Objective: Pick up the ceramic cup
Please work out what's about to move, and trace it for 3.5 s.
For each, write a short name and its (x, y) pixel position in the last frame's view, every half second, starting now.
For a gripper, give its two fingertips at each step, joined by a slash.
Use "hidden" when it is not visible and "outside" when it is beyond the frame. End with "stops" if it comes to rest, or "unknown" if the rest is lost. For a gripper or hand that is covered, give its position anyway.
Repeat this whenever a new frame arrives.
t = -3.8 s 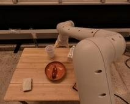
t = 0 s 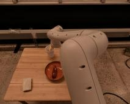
robot's right gripper: (60, 49)/(48, 52) (59, 50)/(48, 53) (59, 48)/(48, 50) (59, 47)/(48, 49) (60, 48)/(49, 50) (57, 50)/(50, 51) (54, 51)/(53, 51) (52, 49)/(52, 49)

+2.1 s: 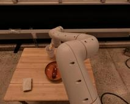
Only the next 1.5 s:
robot's right gripper: (60, 49)/(49, 50) (56, 50)/(51, 51) (54, 51)/(53, 51) (52, 49)/(51, 49)

